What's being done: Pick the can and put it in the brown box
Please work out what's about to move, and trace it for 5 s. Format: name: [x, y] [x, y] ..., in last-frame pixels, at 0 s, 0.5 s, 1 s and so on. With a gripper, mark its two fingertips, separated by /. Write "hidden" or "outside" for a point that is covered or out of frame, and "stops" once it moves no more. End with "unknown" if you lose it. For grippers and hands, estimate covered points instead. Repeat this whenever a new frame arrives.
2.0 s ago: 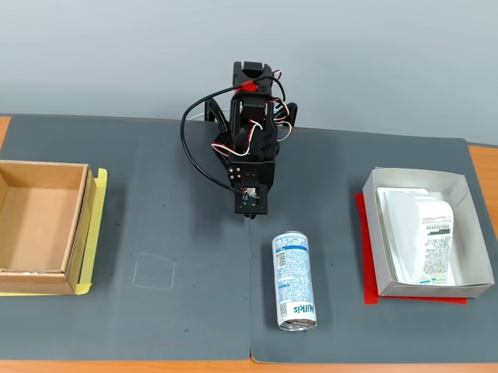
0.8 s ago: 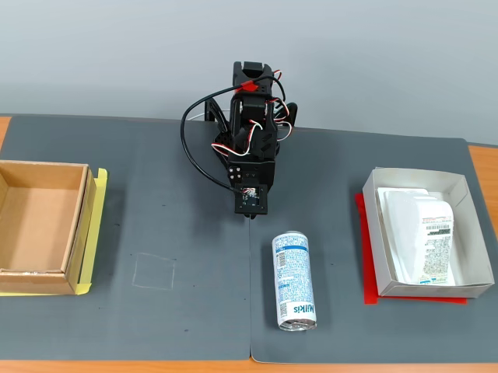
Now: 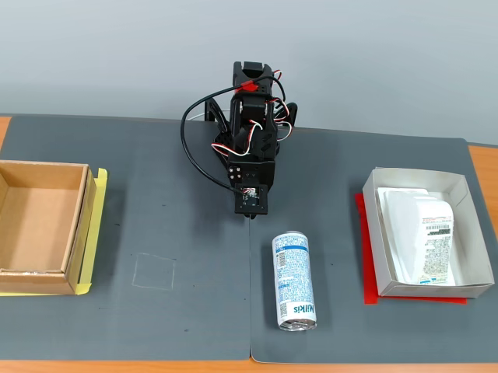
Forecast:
gripper: [249, 219]/[249, 219] [250, 219]/[250, 219] [255, 217]/[255, 217] [292, 227]/[292, 227] [301, 251]/[301, 251] [321, 263]/[309, 263] [317, 265]/[277, 265] [317, 274]/[278, 275] [313, 281]/[275, 281] [311, 284]/[274, 284] [312, 286]/[293, 286]

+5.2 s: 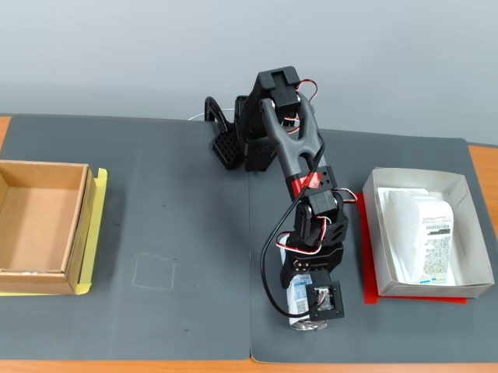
white and blue Milkis can: [303, 281] [290, 273] [191, 236] [90, 196] [28, 188] [0, 186] [21, 201] [41, 216] [54, 225] stops
gripper: [312, 286]/[294, 286] [299, 279]/[279, 280] [189, 243]/[168, 242] [100, 206]/[79, 200] [30, 200]/[10, 189] [6, 200]/outside [41, 207]/outside [93, 201]/[89, 198] [191, 198]/[189, 197] [244, 205]/[244, 205] [250, 226]/[249, 226]

